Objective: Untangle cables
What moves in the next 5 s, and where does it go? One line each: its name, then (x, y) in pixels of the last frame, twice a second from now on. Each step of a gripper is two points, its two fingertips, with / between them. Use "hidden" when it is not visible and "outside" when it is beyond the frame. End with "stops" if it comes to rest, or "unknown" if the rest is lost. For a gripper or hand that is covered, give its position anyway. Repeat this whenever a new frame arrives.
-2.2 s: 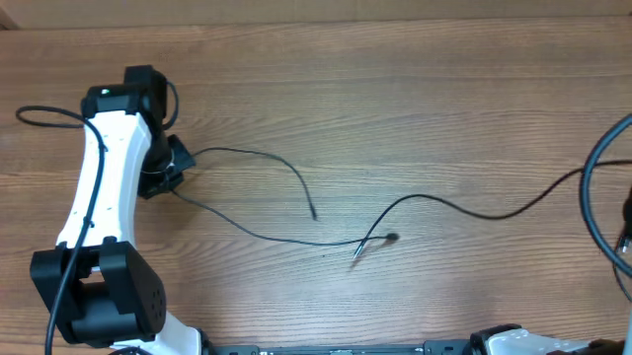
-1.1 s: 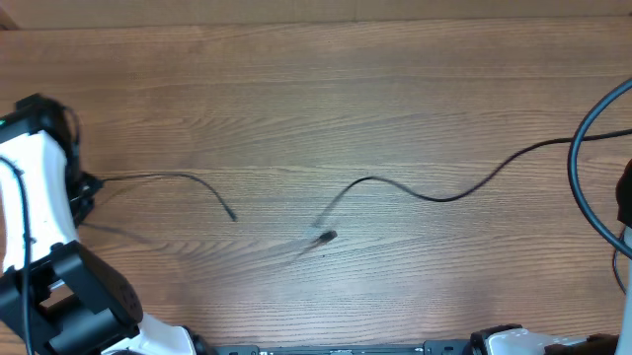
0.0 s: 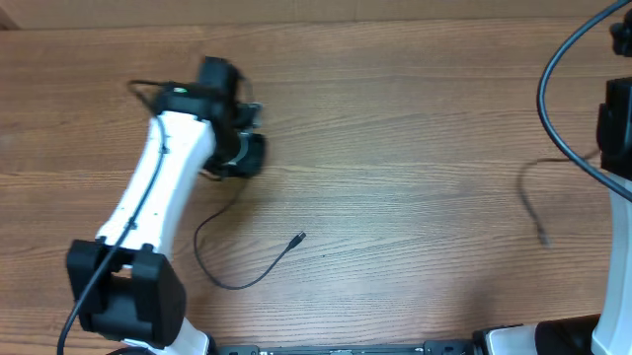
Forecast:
short black cable: (225, 232) (250, 218) (265, 222) (265, 223) (265, 223) (268, 216) (278, 204) (300, 193) (296, 193) (296, 193) (320, 169)
long black cable: (563, 168) (561, 163) (572, 184) (577, 181) (581, 174) stops
robot's left gripper: (254, 171)/(254, 171) (300, 188)/(300, 188) (320, 196)/(321, 196) (321, 196)/(321, 196) (321, 196)/(321, 196) (321, 196)/(321, 196) (329, 170)/(329, 170) (292, 157)/(292, 157) (291, 157)/(291, 157) (287, 156)/(287, 156) (260, 144)/(311, 173)
robot's right gripper: outside outside outside outside (626, 78)/outside (531, 80)/(562, 112) (402, 104)/(426, 103) (341, 140)/(349, 116) (319, 146)/(314, 118) (296, 151)/(296, 149) (318, 117)/(318, 117)

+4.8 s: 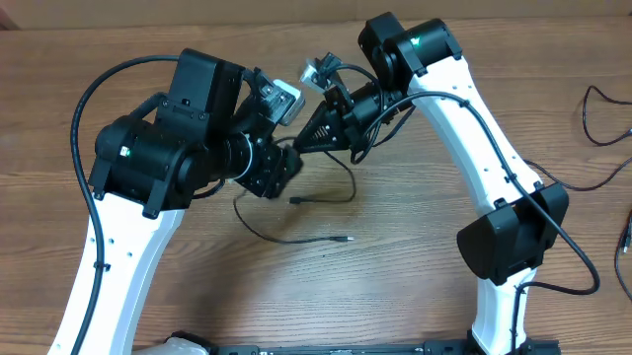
short black cable: (296, 192) (355, 133) (528, 30) (545, 41) (561, 53) (566, 67) (559, 93) (563, 108) stops
robot's left gripper: (271, 148)/(300, 165) (260, 145)/(311, 171) stops
robot's right gripper: (297, 147)/(297, 147) (397, 55)/(397, 55) outside outside outside outside (619, 41)/outside (512, 84)/(552, 111) (427, 109)/(472, 121) (434, 95)/(488, 106) (438, 95)/(494, 106)

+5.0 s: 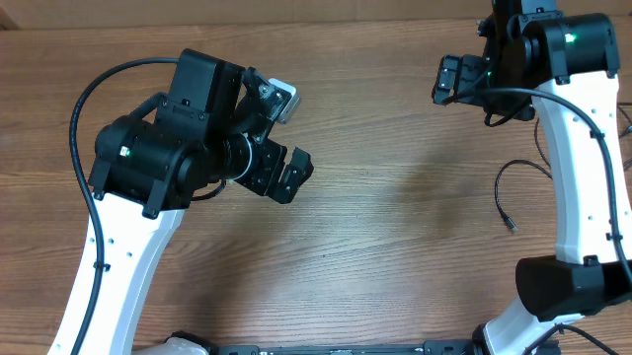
robot's left gripper: (260, 145)/(311, 171) (260, 145)/(311, 171) (260, 145)/(311, 171) (252, 149)/(304, 177) (246, 186)/(294, 216) (250, 192)/(296, 221) (227, 181)/(278, 209) (211, 188)/(264, 213) (186, 198)/(239, 203) (188, 207)/(240, 210) (176, 208)/(229, 207)

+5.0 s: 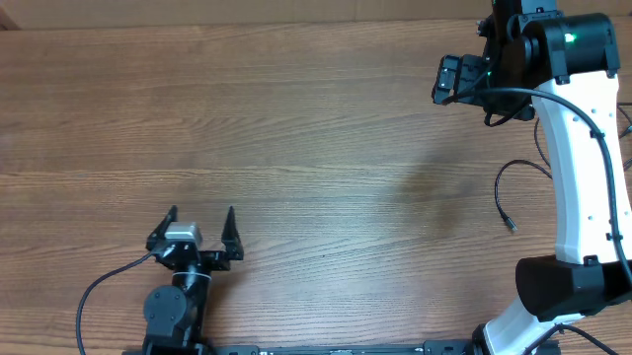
robot's right gripper: (438, 95)/(494, 105) (438, 95)/(494, 105) (438, 95)/(494, 106) (438, 95)/(494, 105) (437, 83)/(492, 93) (456, 40)/(517, 50) (449, 77)/(504, 80) (443, 133)/(494, 123) (445, 173)/(495, 159) (441, 194)/(487, 191) (445, 201)/(495, 195)

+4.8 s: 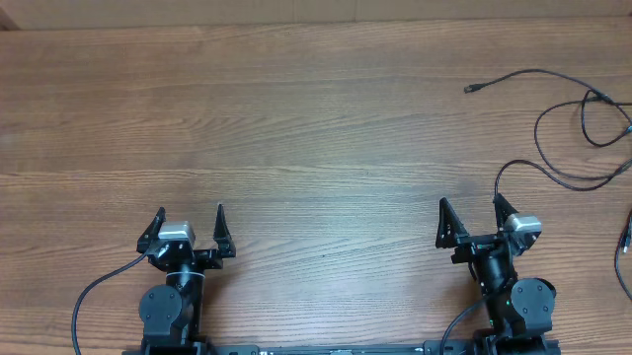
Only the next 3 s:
robot's right gripper: (446, 200)/(495, 196) (441, 204)/(494, 193) (441, 204)/(495, 193) (452, 201)/(507, 194) stops

